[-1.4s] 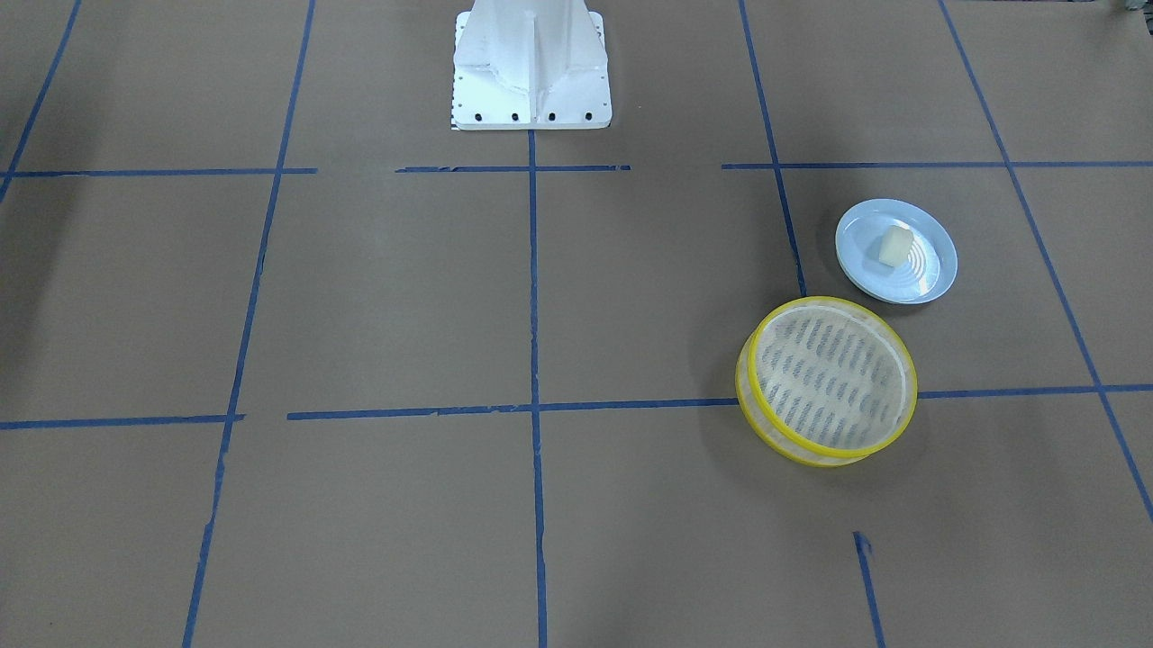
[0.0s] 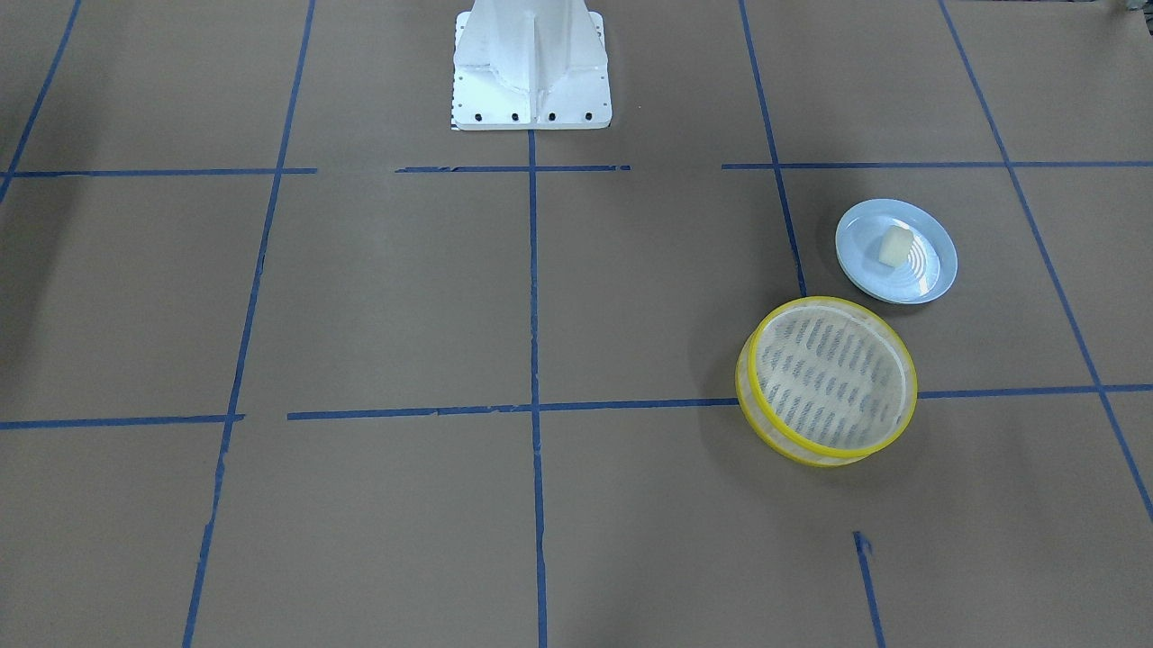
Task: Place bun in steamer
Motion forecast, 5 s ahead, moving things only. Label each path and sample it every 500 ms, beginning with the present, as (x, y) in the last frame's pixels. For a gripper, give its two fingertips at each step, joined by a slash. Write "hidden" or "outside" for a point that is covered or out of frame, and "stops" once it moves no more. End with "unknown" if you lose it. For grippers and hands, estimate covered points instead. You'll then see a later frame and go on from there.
white bun: (895, 247) (895, 247) (895, 247) (895, 247) (895, 247) (895, 247) (904, 248) (925, 252) (921, 280) (888, 336) (841, 349)
robot's left gripper: outside (1084, 279)/(1017, 265) (974, 257)/(913, 241) (933, 256)/(876, 239) (926, 260)/(873, 244) (914, 257)/(869, 243) (899, 254)/(875, 246) (915, 246)/(898, 240) (921, 284)/(903, 281) (886, 336)/(868, 336) (830, 352)/(813, 354)

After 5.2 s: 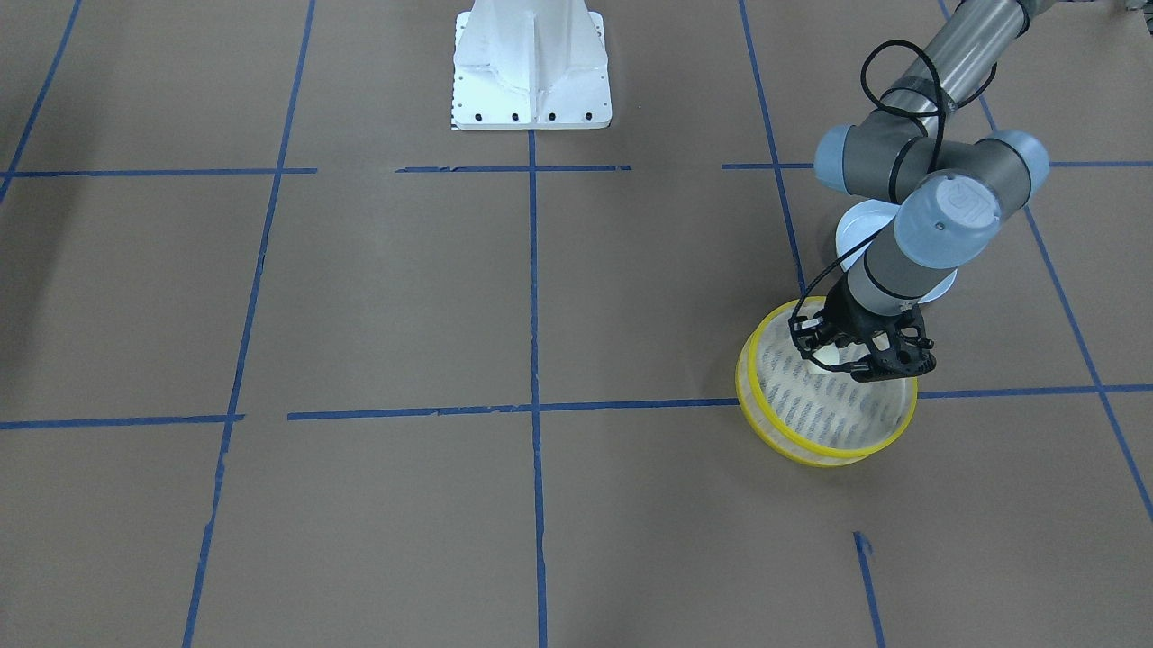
robot's left gripper: (823, 353)/(805, 354) (823, 359)/(803, 361) (829, 364)/(807, 366) (829, 364)/(807, 366) (842, 364)/(796, 367) (928, 384)/(861, 386) (1151, 355)/(1077, 347) outside outside outside outside

